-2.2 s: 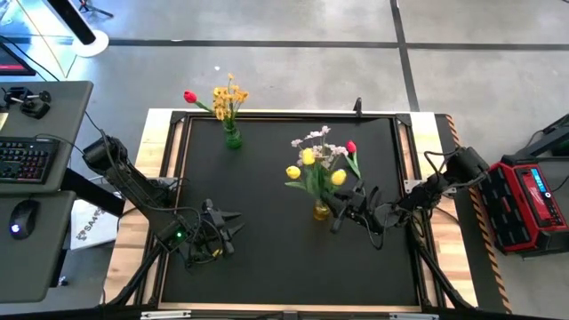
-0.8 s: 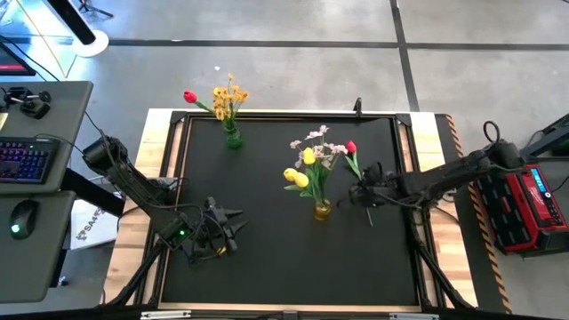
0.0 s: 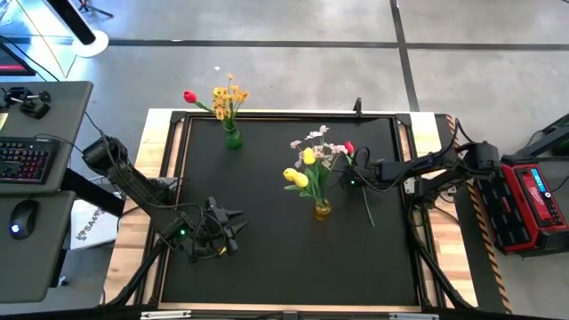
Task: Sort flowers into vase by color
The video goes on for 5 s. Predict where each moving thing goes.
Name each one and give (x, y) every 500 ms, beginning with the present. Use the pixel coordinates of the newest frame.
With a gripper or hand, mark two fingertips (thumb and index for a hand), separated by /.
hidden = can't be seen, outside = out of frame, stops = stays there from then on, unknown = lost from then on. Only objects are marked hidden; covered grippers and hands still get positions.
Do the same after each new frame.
red tulip: (358, 180) (361, 176) (340, 206) (319, 237) (306, 255) (304, 255) (301, 255) (298, 256) (296, 254) (294, 252) (290, 254)
left gripper: (248, 221)/(244, 212) (248, 221)/(245, 212) (256, 236)/(253, 222) (264, 250)/(260, 233) (280, 257)/(279, 236) (294, 260)/(299, 239) (298, 264)/(302, 245) (298, 260)/(297, 248) (297, 255)/(297, 251) (297, 254)/(297, 251) (293, 254)/(293, 251)
right gripper: (357, 185)/(363, 181) (359, 179)/(363, 176) (339, 209)/(342, 206) (319, 240)/(320, 236) (307, 258)/(307, 254) (305, 258)/(305, 254) (303, 257)/(303, 254) (302, 257)/(302, 253) (300, 256)/(300, 251) (299, 255)/(299, 249) (296, 256)/(296, 248)

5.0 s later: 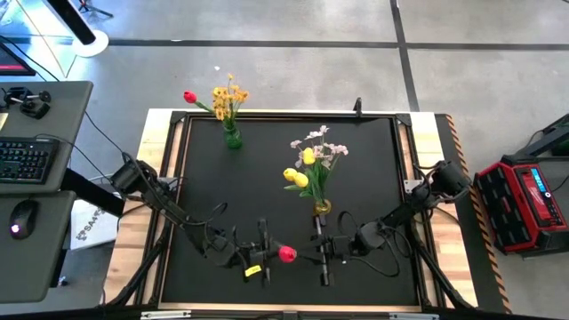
red tulip: (290, 254) (275, 241) (229, 155) (199, 100) (212, 97) (220, 109) (225, 116) stops
left gripper: (293, 254)/(293, 251) (275, 240)/(274, 237) (232, 161)/(230, 157) (205, 114)/(202, 112) (218, 111)/(214, 109) (225, 122)/(221, 119) (228, 129)/(222, 122) (228, 136)/(217, 121) (241, 171)/(237, 158) (254, 213)/(253, 202) (255, 219)/(254, 207)
right gripper: (296, 256)/(296, 248) (295, 254)/(293, 239) (308, 262)/(304, 245) (303, 259)/(301, 243) (301, 258)/(300, 242) (302, 256)/(299, 241) (300, 256)/(298, 241) (305, 253)/(305, 238) (327, 247)/(327, 233) (328, 240)/(334, 226) (321, 224)/(334, 208)

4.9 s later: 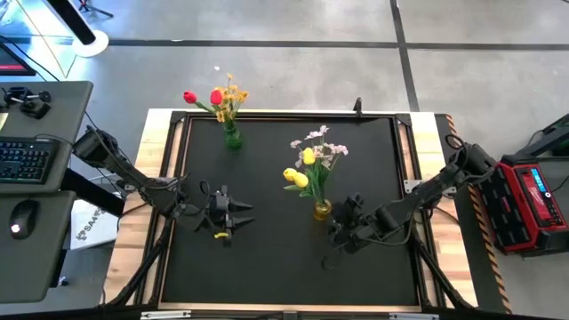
amber glass vase: (322, 209) (321, 210) (320, 211) (319, 212) (322, 211) (337, 188) (352, 166) stops
yellow tulip and white blossom bouquet: (315, 166) (313, 167) (311, 168) (307, 175) (296, 177) (316, 152) (336, 127) (339, 123) (336, 125) stops
right gripper: (320, 225)/(333, 208) (318, 222)/(332, 206) (314, 219)/(325, 204) (314, 216)/(324, 205) (316, 214)/(325, 204) (331, 192)/(340, 181) (346, 169)/(355, 158) (349, 164)/(358, 154) stops

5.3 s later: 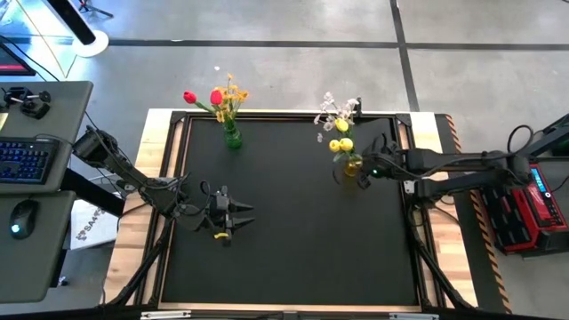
left gripper: (256, 219)/(255, 208) (255, 219)/(254, 208) (256, 210)/(253, 198) (233, 189)/(231, 177) (227, 184)/(226, 176) (226, 183)/(226, 180) (226, 179)/(226, 177) (226, 174)/(226, 172) stops
right gripper: (349, 166)/(360, 151) (347, 207)/(349, 191) (350, 188)/(351, 182) (357, 183)/(358, 181) stops

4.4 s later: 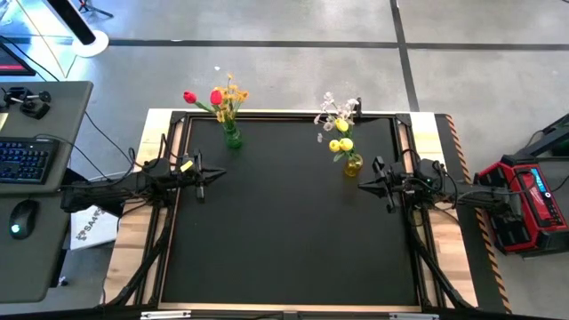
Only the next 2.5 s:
human hand: outside outside (24, 259)/(1, 267) (25, 248)/(5, 250) (26, 236)/(10, 228) (27, 223)/(15, 207)

